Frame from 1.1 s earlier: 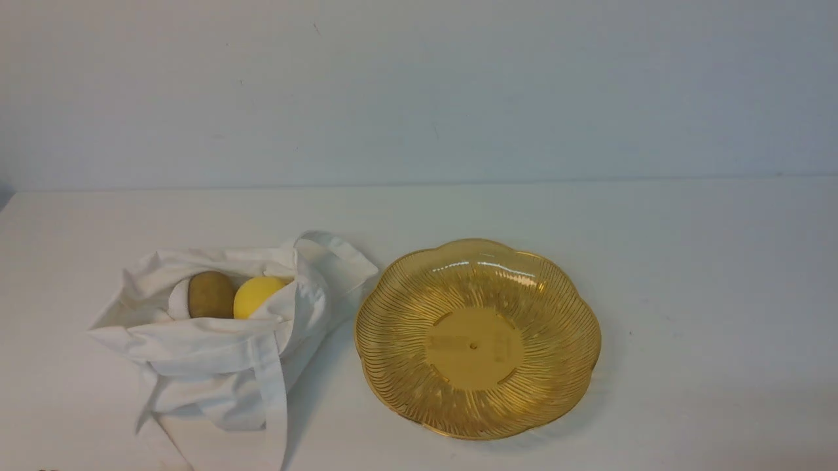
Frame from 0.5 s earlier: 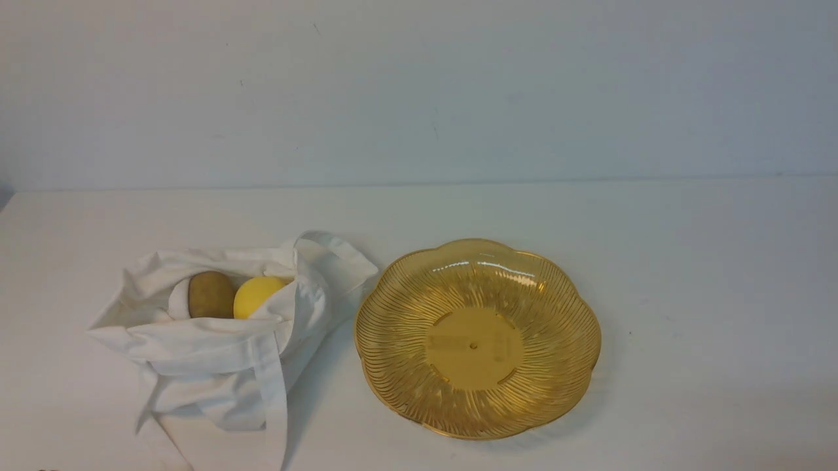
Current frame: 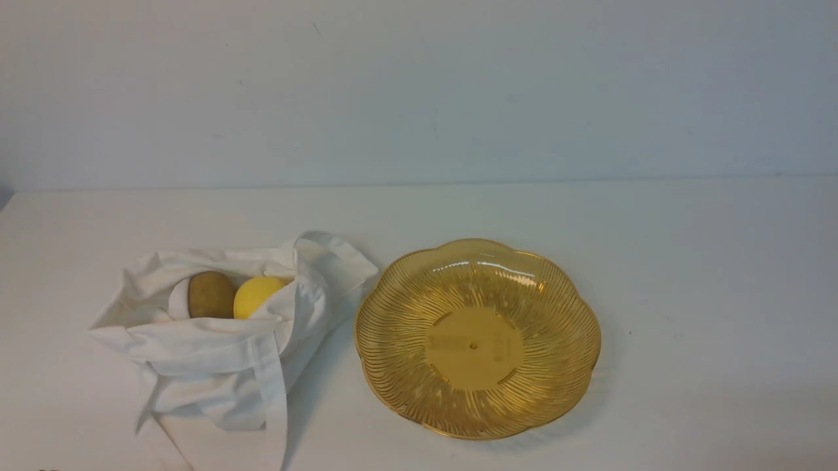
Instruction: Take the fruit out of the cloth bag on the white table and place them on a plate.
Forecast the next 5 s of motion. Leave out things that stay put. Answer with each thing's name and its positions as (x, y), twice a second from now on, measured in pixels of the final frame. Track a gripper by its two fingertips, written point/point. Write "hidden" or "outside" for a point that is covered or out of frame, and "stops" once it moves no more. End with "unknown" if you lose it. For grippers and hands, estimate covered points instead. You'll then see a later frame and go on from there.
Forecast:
yellow lemon: (263, 302) (263, 302) (263, 302) (263, 302) (263, 302) (263, 302) (259, 307) (243, 309) (304, 309) (384, 309) (446, 312)
brown kiwi: (211, 297) (211, 297) (211, 297) (211, 297) (211, 297) (211, 297) (207, 302) (198, 309) stops
white cloth bag: (228, 344) (228, 344) (228, 344) (228, 344) (228, 344) (228, 344) (227, 347) (215, 353) stops
robot's left gripper: outside (54, 435)/(54, 435) outside (150, 270)/(150, 270) (229, 257)/(238, 257) (233, 272)/(279, 272) (240, 292)/(286, 293) (235, 299)/(275, 301) (201, 229)/(245, 235) (362, 225)/(405, 239) (434, 278)/(476, 289)

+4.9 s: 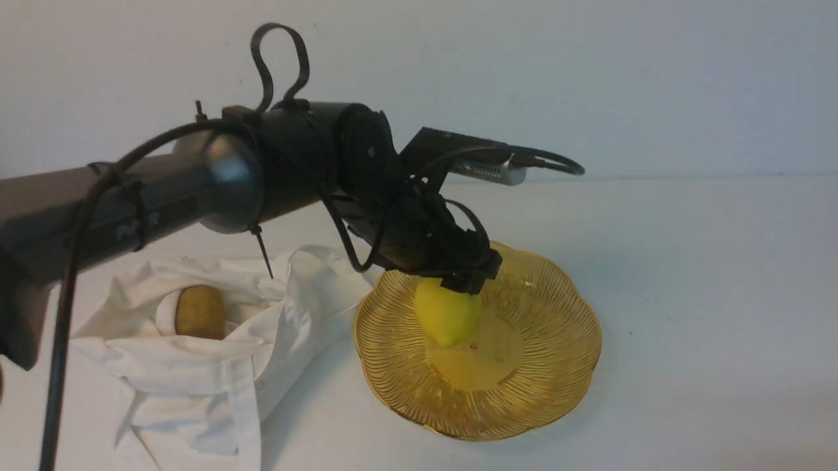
yellow lemon: (448, 309) (435, 323) (419, 325) (426, 322) (420, 328) stops
robot's left gripper: (435, 270)/(477, 284) (414, 292)/(472, 310) (355, 145)/(355, 146) (171, 103)/(171, 103) outside outside (44, 465)/(44, 465) outside stops

